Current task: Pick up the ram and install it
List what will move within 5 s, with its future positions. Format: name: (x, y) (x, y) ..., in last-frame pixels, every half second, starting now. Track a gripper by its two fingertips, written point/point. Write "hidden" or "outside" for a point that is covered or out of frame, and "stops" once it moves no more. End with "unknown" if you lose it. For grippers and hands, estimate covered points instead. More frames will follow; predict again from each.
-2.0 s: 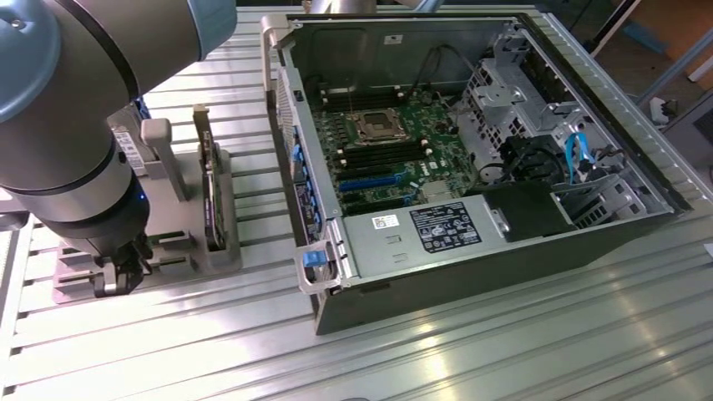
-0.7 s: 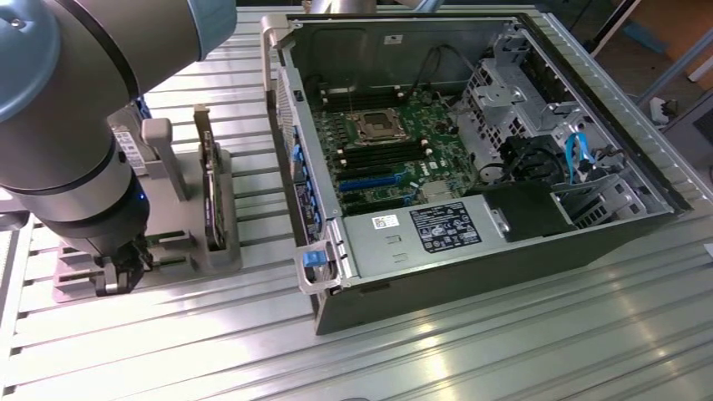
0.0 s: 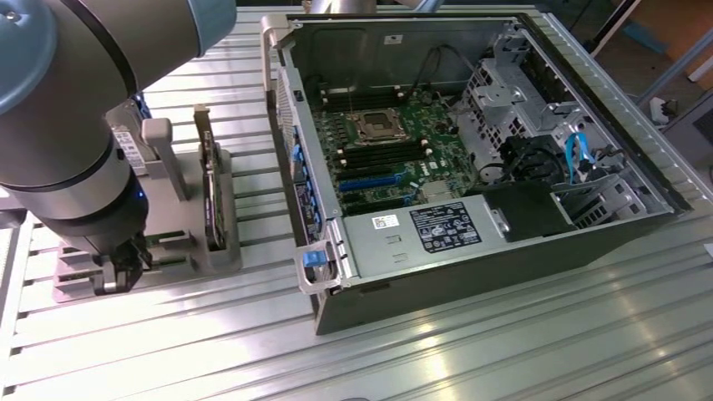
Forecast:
green RAM stick: (123, 271) (122, 270) (121, 269) (120, 268) (119, 267) (119, 267) (117, 266) (115, 265) (113, 263) (111, 261) (109, 258)
gripper: (141, 259)/(141, 261) (140, 258)/(140, 260) (139, 257)/(139, 259) (138, 256)/(138, 258) (137, 255)/(137, 257) (136, 255)/(136, 256) (136, 254)/(136, 256) (135, 253)/(135, 254) (134, 252)/(134, 253) (132, 250)/(132, 251) (130, 247)/(130, 249)

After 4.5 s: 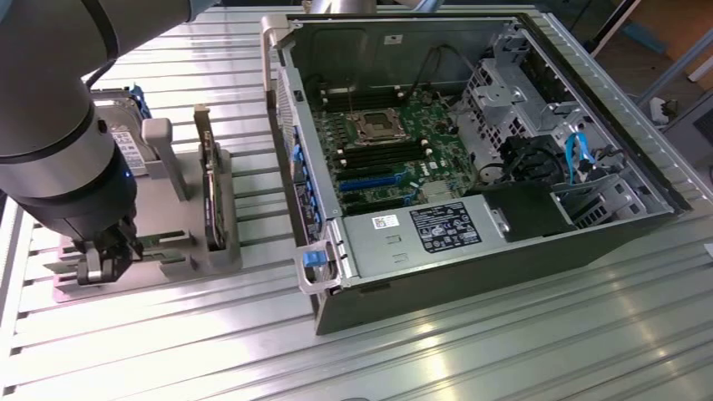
green RAM stick: (111, 261) (109, 258) (106, 255) (104, 252) (101, 250) (99, 248) (96, 246) (93, 243) (89, 239) (85, 236) (81, 232)
gripper: (132, 250)/(132, 251) (130, 247)/(130, 249) (128, 245)/(128, 246) (125, 241)/(125, 243) (123, 238)/(122, 240) (121, 236)/(120, 238) (118, 233)/(118, 235) (116, 231)/(116, 233) (113, 227)/(113, 229) (109, 223)/(109, 225) (106, 219)/(106, 221)

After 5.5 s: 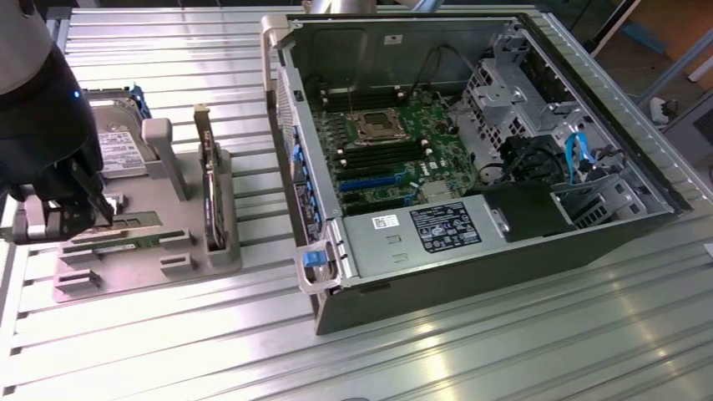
green RAM stick: (76, 228) (71, 224) (67, 220) (62, 216) (59, 212) (55, 208) (51, 203) (47, 197) (42, 191) (37, 185) (33, 179)
gripper: (102, 214)/(102, 216) (98, 209)/(98, 212) (94, 204)/(93, 206) (90, 200)/(90, 202) (86, 195)/(86, 197) (82, 190)/(82, 193) (79, 186)/(78, 188) (75, 181)/(74, 184) (70, 176)/(70, 179) (64, 168)/(63, 171) (57, 161)/(57, 163)

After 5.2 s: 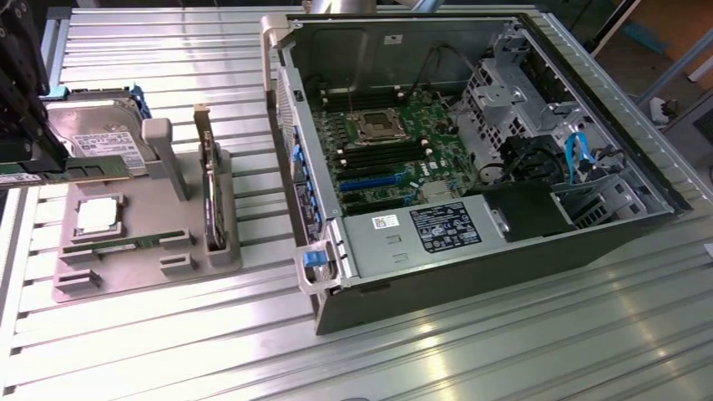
green RAM stick: (31, 176) (42, 174) (52, 172) (63, 170) (80, 168) (96, 165) (111, 163) (127, 161) (144, 159) (161, 158) (179, 155)
gripper: (56, 159)/(56, 162) (56, 159)/(55, 161) (65, 158)/(65, 160) (90, 155)/(90, 157) (114, 152)/(114, 155) (130, 151)/(130, 153) (145, 149)/(145, 151) (160, 147)/(160, 149) (176, 145)/(175, 148) (191, 144)/(191, 146) (206, 142)/(206, 144)

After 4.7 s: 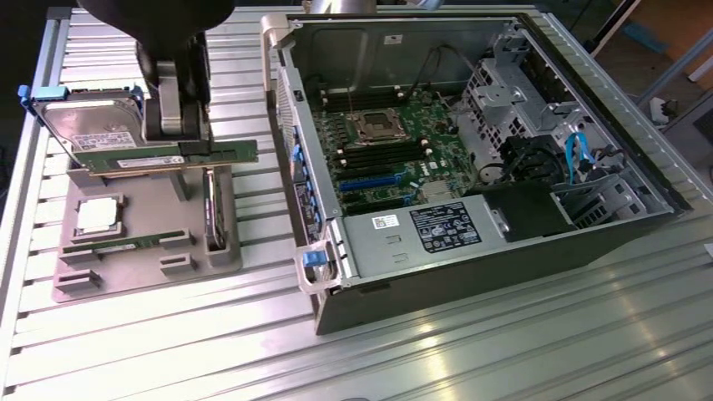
green RAM stick: (168, 157) (186, 154) (202, 152) (219, 151) (239, 149) (260, 146) (281, 143) (303, 141) (324, 138) (336, 136) (350, 135)
gripper: (199, 143)/(199, 145) (213, 141)/(213, 143) (230, 139)/(231, 141) (246, 138)/(246, 140) (268, 135)/(268, 137) (288, 133)/(288, 135) (313, 130)/(314, 132) (328, 128)/(328, 130) (342, 127)/(343, 129) (356, 125)/(356, 127) (370, 124)/(371, 125)

